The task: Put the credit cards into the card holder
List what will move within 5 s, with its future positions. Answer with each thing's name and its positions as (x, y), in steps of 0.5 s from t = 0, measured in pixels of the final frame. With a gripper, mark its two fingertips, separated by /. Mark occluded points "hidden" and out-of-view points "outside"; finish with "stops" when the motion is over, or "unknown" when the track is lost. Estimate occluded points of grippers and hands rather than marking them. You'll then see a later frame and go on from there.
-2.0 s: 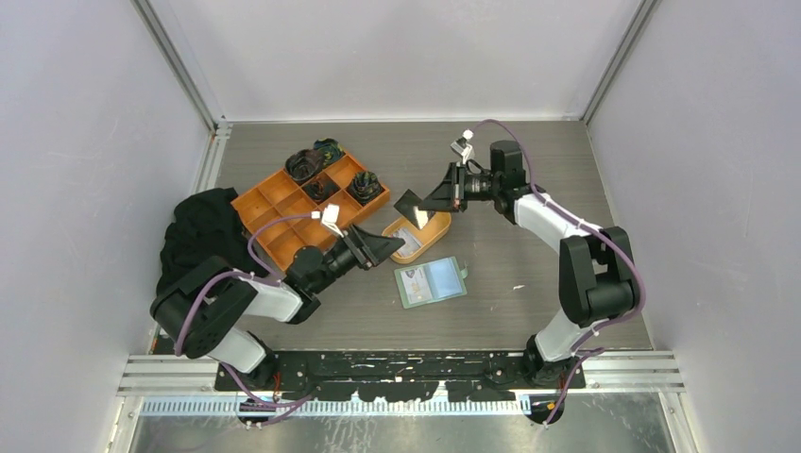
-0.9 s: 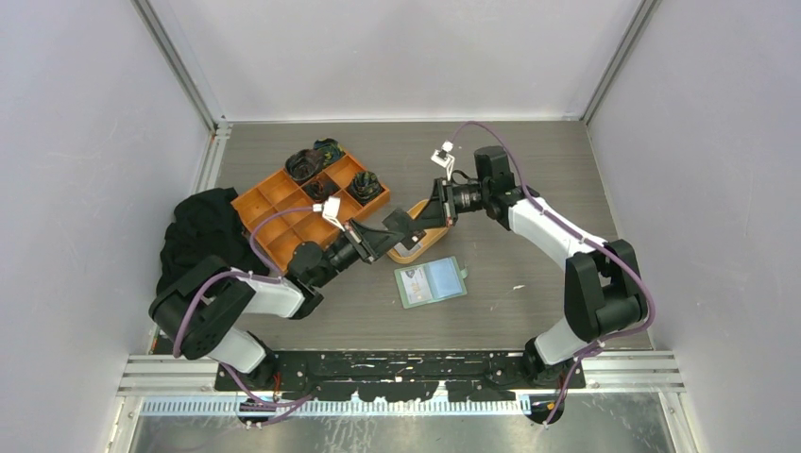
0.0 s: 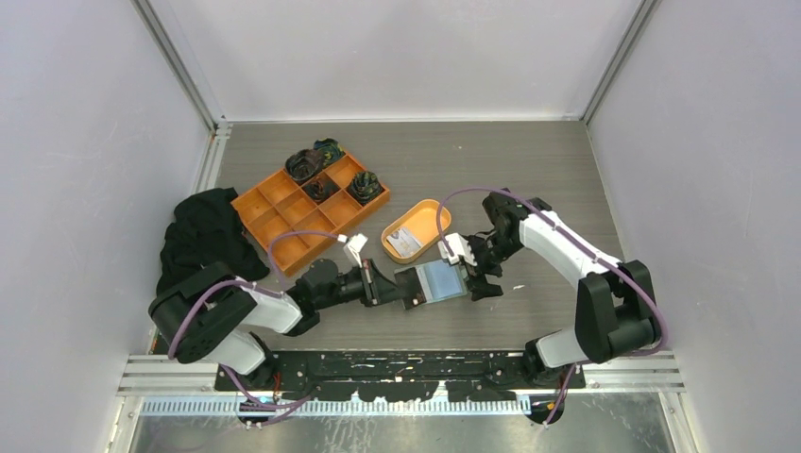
green and blue card holder: (431, 282) (431, 282) (428, 284) (419, 286) (414, 288) (409, 291) (409, 292) (409, 293) stops
robot's right gripper: (472, 298)/(461, 266) (473, 296)/(462, 265) (471, 299)/(458, 271) (462, 303)/(448, 278) (456, 304)/(441, 281) (452, 304)/(438, 282) (450, 303)/(437, 282) (449, 303)/(437, 282) (448, 302)/(436, 283) (447, 302)/(435, 283) (442, 300)/(430, 274)

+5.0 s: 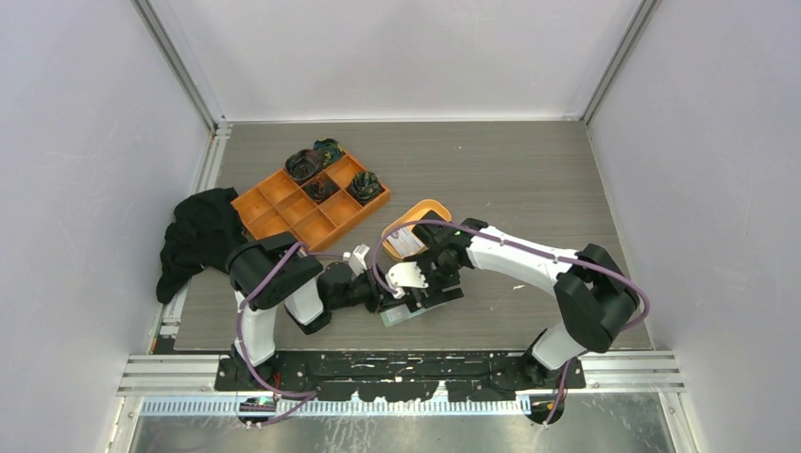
robot's left gripper: (409, 298)/(412, 295) (410, 298)/(413, 295) (410, 298)/(413, 295) (410, 297)/(413, 293) (409, 294)/(412, 290) (409, 293)/(411, 289) (394, 286)/(399, 284) (353, 275)/(372, 276) (357, 291)/(370, 289) (365, 296)/(377, 294) (381, 293)/(387, 292)
robot's right gripper: (442, 299)/(429, 274) (413, 307)/(413, 307) (394, 316)/(394, 316) (400, 308)/(400, 308) (411, 299)/(411, 299) (423, 293)/(422, 293) (429, 273)/(429, 267) (420, 265)/(424, 261) (423, 270)/(429, 267) (426, 276)/(433, 274) (427, 277)/(433, 275)

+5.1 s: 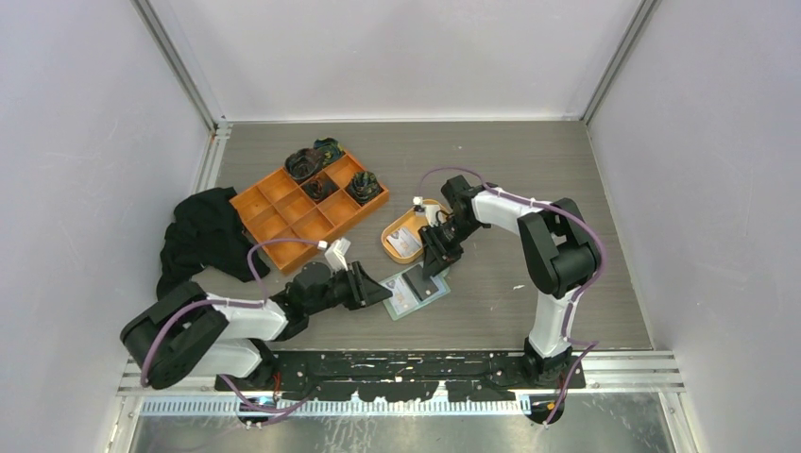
black credit card: (421, 283) (415, 285) (410, 285) (409, 286) (406, 289) (404, 290) stops
robot's right gripper: (425, 277)/(431, 275) (419, 278)/(425, 277) (412, 274)/(417, 275) (406, 276)/(410, 277) (400, 284)/(404, 286) (403, 288)/(408, 288) (418, 301)/(419, 283) (417, 314)/(413, 283) (413, 306)/(410, 276) (415, 303)/(413, 274) (416, 301)/(416, 272)

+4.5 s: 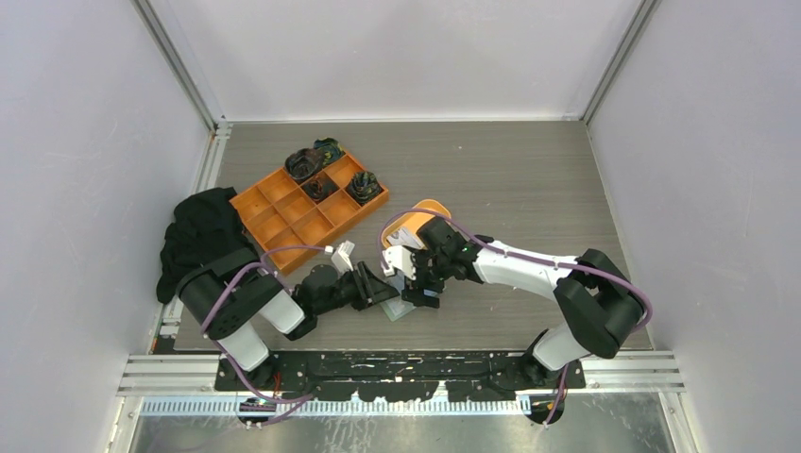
robot's left gripper: (393, 294)/(399, 291) (392, 295)/(398, 292) (390, 296)/(396, 293) (383, 290)/(390, 288) (376, 291)/(385, 289) (366, 283)/(382, 281) (363, 278)/(380, 277) (367, 273)/(380, 269) (373, 262)/(384, 258) (382, 258)/(390, 255) (382, 259)/(391, 256)
robot's right gripper: (415, 303)/(414, 274) (416, 301)/(417, 272) (416, 298)/(418, 270) (416, 296)/(419, 269) (416, 285)/(421, 258) (436, 238)/(454, 208) (400, 217)/(414, 211) (403, 234)/(415, 233) (398, 239)/(408, 237) (394, 232)/(402, 232) (391, 231)/(395, 231)

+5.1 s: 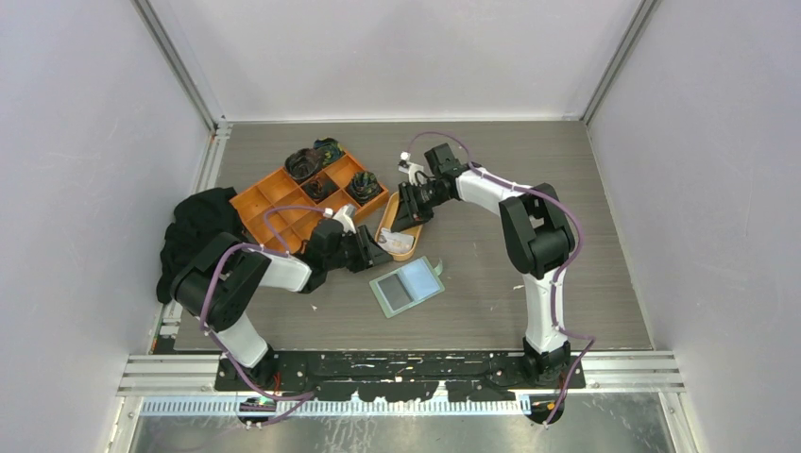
white card with black stripe: (398, 240) (399, 239) (400, 238) (400, 235) (400, 235) (402, 236) (402, 235) (404, 234) (407, 232) (414, 225) (421, 214)
robot's left gripper: (382, 259)/(391, 256) (381, 259)/(389, 255) (381, 259)/(389, 255) (378, 258)/(387, 254) (377, 257)/(387, 253) (377, 257)/(387, 252) (374, 255)/(384, 251) (369, 260)/(380, 256) (364, 263)/(375, 260) (362, 271)/(374, 266) (367, 270)/(375, 266)
robot's right gripper: (391, 232)/(395, 231) (389, 244)/(392, 243) (390, 242)/(394, 241) (399, 232)/(401, 232) (401, 237)/(404, 237) (395, 241)/(399, 241) (398, 238)/(401, 239) (402, 234)/(405, 236) (409, 230)/(410, 231) (418, 221)/(419, 221) (423, 212)/(423, 212)

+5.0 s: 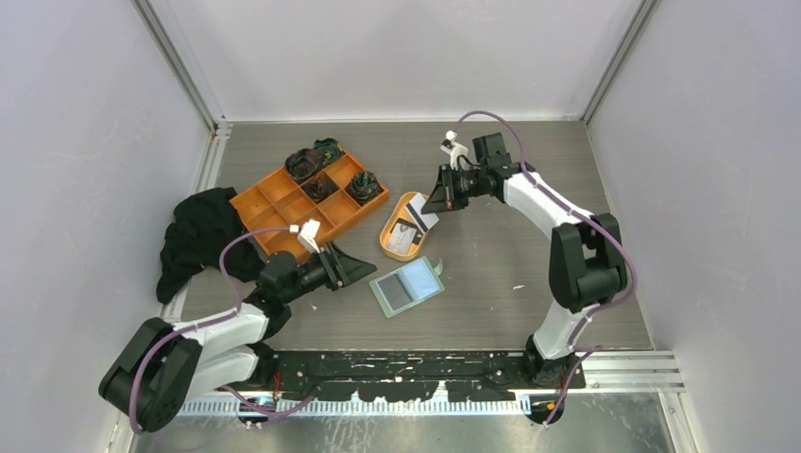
white card with black stripe: (422, 213) (413, 224) (404, 227) (398, 231) (399, 248) (402, 261) (412, 259) (425, 264) stops
small orange oval tray: (408, 226) (408, 226) (408, 226) (408, 226) (408, 226) (408, 226) (408, 226) (408, 226) (411, 223) (416, 216) (421, 210)
light grey printed card: (402, 239) (402, 239) hidden hidden (402, 239) (402, 239) (402, 239) (402, 239) (404, 234) (409, 227) (413, 222)
robot's left gripper: (367, 269)/(375, 266) (379, 267)/(386, 269) (398, 249)/(404, 251) (402, 245)/(402, 245) (397, 261)/(397, 261) (401, 275)/(402, 276) (384, 268)/(394, 275) (371, 279)/(374, 279) (390, 255)/(393, 254) (402, 240)/(407, 239) (378, 265)/(388, 265)
robot's right gripper: (422, 212)/(423, 212) (415, 223)/(415, 223) (402, 227)/(403, 227) (399, 231)/(399, 231) (407, 251)/(408, 243) (407, 257)/(407, 254) (413, 250)/(413, 250) (429, 259)/(429, 259) stops

